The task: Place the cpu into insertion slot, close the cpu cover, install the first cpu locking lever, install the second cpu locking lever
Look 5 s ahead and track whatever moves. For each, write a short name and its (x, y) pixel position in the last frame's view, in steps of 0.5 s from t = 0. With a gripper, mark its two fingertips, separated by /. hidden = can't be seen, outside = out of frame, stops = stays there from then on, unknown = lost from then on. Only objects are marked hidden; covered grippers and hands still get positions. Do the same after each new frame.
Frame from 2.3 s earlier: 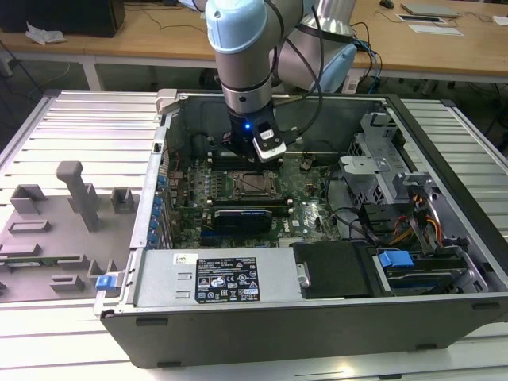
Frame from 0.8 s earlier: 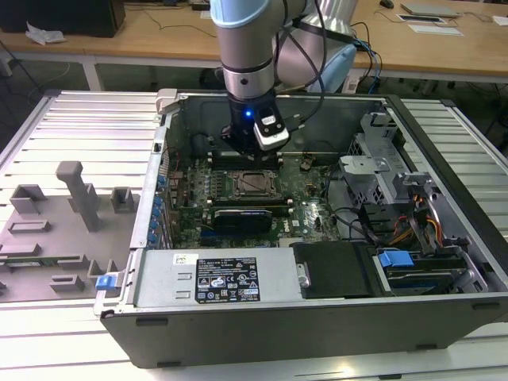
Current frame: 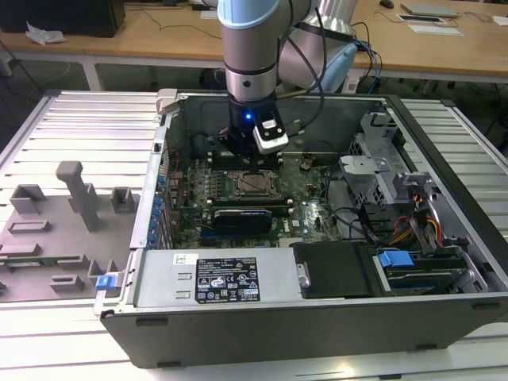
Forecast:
gripper: (255, 172)/(255, 172) (256, 178)/(255, 178) (256, 177)/(256, 177) (257, 173)/(256, 173) (257, 173)/(256, 173) (257, 173)/(256, 173) (257, 173)/(256, 173) (257, 171)/(257, 171) (257, 175)/(257, 175) (258, 182)/(258, 182) (258, 186)/(257, 186)

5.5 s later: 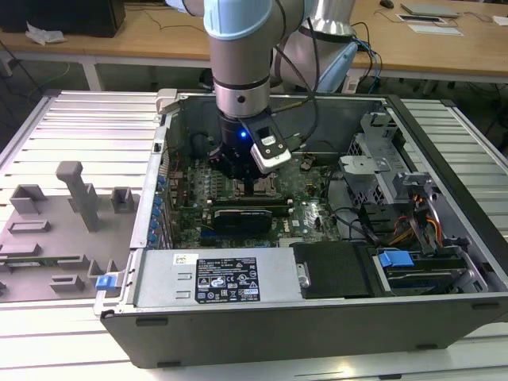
gripper: (253, 190)/(253, 190) (243, 194)/(243, 194) (240, 195)/(239, 195) (236, 195)/(236, 195) (235, 196)/(235, 196) (233, 195)/(232, 195) (232, 196)/(231, 196) (232, 193)/(232, 193) (232, 187)/(232, 187) (240, 190)/(240, 190) (252, 192)/(251, 192)

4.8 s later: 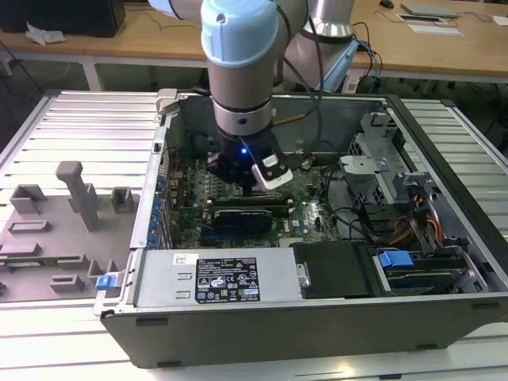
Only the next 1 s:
gripper: (248, 192)/(248, 193) (254, 188)/(253, 188) (256, 181)/(255, 181)

